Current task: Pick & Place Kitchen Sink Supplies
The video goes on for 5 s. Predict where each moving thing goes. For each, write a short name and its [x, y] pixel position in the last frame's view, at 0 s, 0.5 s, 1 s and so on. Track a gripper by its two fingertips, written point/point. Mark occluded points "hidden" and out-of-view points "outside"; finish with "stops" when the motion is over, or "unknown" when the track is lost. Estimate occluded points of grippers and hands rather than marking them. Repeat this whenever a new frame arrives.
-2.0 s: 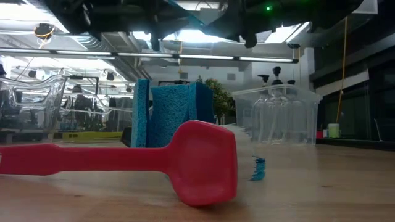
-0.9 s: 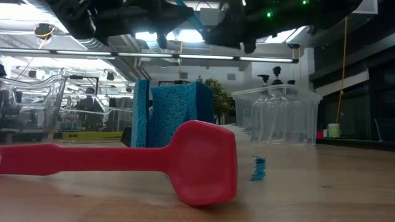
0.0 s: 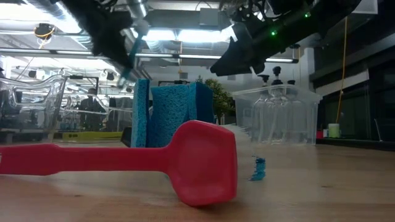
blue dish brush: [133, 52] [121, 73] [109, 94] [96, 114] [99, 126] [101, 133] stops
robot's left gripper: [131, 69]/[132, 69] [98, 100]/[98, 100] [87, 115]/[88, 116] [87, 121]/[87, 121] [90, 120]/[91, 122] [106, 109]/[108, 111] [147, 70]/[149, 69] [154, 61]/[155, 59] stops
robot's right gripper: [211, 71]/[217, 74] [215, 78]/[220, 81] [216, 80]/[221, 83] [216, 80]/[221, 83] [216, 81]/[222, 83] [229, 98]/[232, 100] [236, 104]/[234, 105] [226, 142]/[226, 139] [225, 148]/[225, 147] [225, 146]/[226, 146] [217, 120]/[218, 121]

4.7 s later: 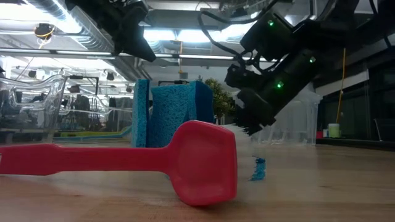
gray dish brush: hidden hidden [181, 45] [180, 28] [180, 14] [180, 12] [180, 11] [180, 12] [180, 15] [178, 21] [162, 36]
robot's left gripper: [154, 61]/[155, 60] [156, 49]/[156, 47] [162, 35]/[163, 34] [166, 22]/[167, 19] [174, 23]/[174, 14] [174, 20]/[174, 7] [174, 16]/[174, 4] [178, 16]/[178, 8] [180, 12]/[180, 11] [180, 18]/[180, 17] [168, 46]/[168, 46]
robot's right gripper: [222, 143]/[222, 143] [216, 100]/[217, 100] [205, 60]/[206, 61] [198, 37]/[198, 38] [195, 28]/[196, 29] [194, 25]/[195, 26] [194, 23]/[194, 25] [194, 25]/[194, 26] [194, 28]/[194, 29] [196, 49]/[198, 54] [204, 74]/[208, 80]

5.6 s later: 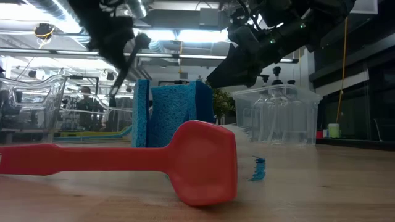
gray dish brush: [130, 64] [106, 100] [93, 113] [93, 134] stops
robot's left gripper: [126, 72]/[127, 72] [103, 104]/[103, 104] [91, 113]/[92, 114] [113, 99]/[114, 100] [157, 35]/[157, 35] outside outside [73, 7]/outside [90, 105]/[70, 103] [90, 113]/[47, 106] [83, 149]/[35, 147]
robot's right gripper: [208, 80]/[211, 86] [208, 80]/[211, 86] [210, 85]/[213, 90] [210, 84]/[213, 89] [202, 61]/[204, 69] [203, 54]/[204, 63] [212, 71]/[215, 82] [221, 85]/[224, 95] [222, 88]/[225, 96] stops

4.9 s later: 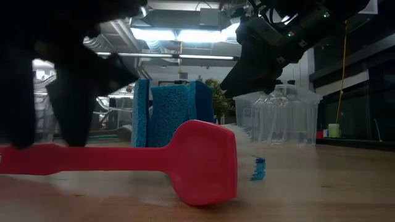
red dish brush: [122, 162] [123, 162] [127, 161] [132, 81] hidden hidden hidden [147, 9] [136, 39] [118, 86] [107, 112]
robot's left gripper: [80, 146]/[31, 144] [76, 175]/[29, 177] [64, 173]/[60, 173] [86, 115]/[83, 114] outside outside outside outside [130, 45]/[130, 45] [110, 91]/[110, 91] [103, 99]/[104, 100]

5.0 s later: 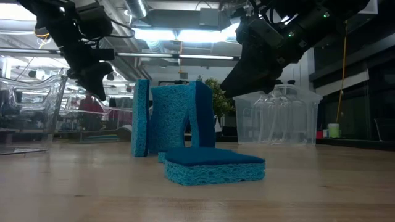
red dish brush: [107, 112] [93, 133] stops
clear plastic bin with handles: [20, 115] [20, 115] [20, 115] [20, 115] [21, 114] [30, 113] [47, 110] [64, 104] [74, 104] [74, 104] [94, 102]
blue sponge: [140, 118] [140, 118] [140, 118] [140, 118] [140, 118] [140, 118] [146, 118] [159, 119] [180, 120] [180, 120] [201, 124]
blue sponge: [170, 119] [170, 119] [170, 119] [170, 119] [170, 119] [170, 119] [174, 119] [183, 119] [210, 126] [235, 139] [248, 139]
blue sponge: [202, 118] [202, 118] [202, 118] [202, 118] [202, 118] [202, 118] [204, 118] [208, 117] [248, 152] [255, 153] [262, 153]
blue sponge: [215, 166] [215, 166] [215, 166] [215, 166] [215, 166] [215, 166] [215, 166] [215, 166] [215, 166] [215, 166] [239, 167]
robot's left gripper: [103, 99]/[104, 100] [111, 92]/[113, 93] [123, 54]/[122, 53] [63, 66]/[63, 66] [13, 112]/[13, 112] [51, 132]/[51, 132] [119, 113]/[119, 113] [157, 95]/[157, 95] [189, 88]/[189, 88] [183, 67]/[183, 67] [99, 97]/[99, 97]

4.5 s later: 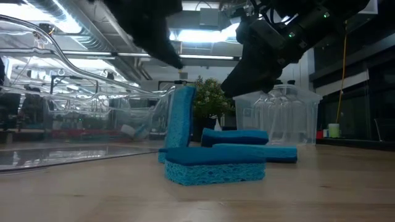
clear plastic bin with handles: [74, 104] [94, 102] [113, 100] [183, 100] [197, 101] stops
blue sponge: [180, 120] [201, 124] [223, 127] [236, 134] stops
blue sponge: [235, 139] [248, 139] [262, 139] [275, 138] stops
blue sponge: [255, 153] [262, 153] [268, 153] [285, 154] stops
blue sponge: [215, 166] [239, 167] [262, 168] [326, 170] [337, 170] stops
robot's left gripper: [183, 67]/[183, 67] [99, 97]/[99, 97] [138, 136]/[138, 136] [223, 98]/[223, 98] [217, 19]/[217, 19] outside [117, 36]/[117, 36] [110, 45]/[110, 45] [113, 55]/[113, 55] [112, 74]/[112, 74] [112, 74]/[112, 74]
robot's right gripper: [222, 89]/[225, 96] [222, 89]/[225, 96] [240, 79]/[240, 88] [247, 74]/[247, 85] [254, 79]/[253, 89] [244, 64]/[244, 76] [241, 61]/[241, 73] [242, 62]/[241, 73] [239, 60]/[239, 71] [252, 76]/[251, 84] [256, 72]/[252, 78]

